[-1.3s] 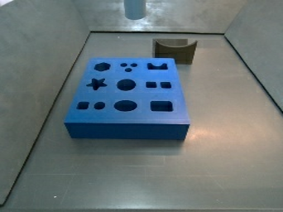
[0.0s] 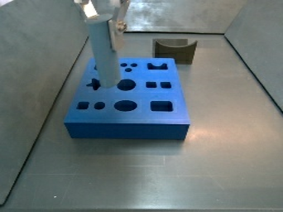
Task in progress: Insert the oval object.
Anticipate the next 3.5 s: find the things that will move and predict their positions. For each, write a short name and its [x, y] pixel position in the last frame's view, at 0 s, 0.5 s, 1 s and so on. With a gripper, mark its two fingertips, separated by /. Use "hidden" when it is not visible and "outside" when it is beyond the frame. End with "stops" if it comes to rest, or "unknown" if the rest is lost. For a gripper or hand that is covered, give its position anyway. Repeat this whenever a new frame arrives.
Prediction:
light blue oval peg: [105, 51] [114, 62] [119, 69] [119, 75] [120, 82] [121, 86] [124, 100] [123, 106]
gripper: [116, 47]/[98, 43] [121, 59]/[106, 52] [130, 69]/[120, 59] [124, 78]/[122, 65] [124, 88]/[125, 75] [127, 90]/[130, 77] [127, 104]/[131, 91] [127, 109]/[131, 97]

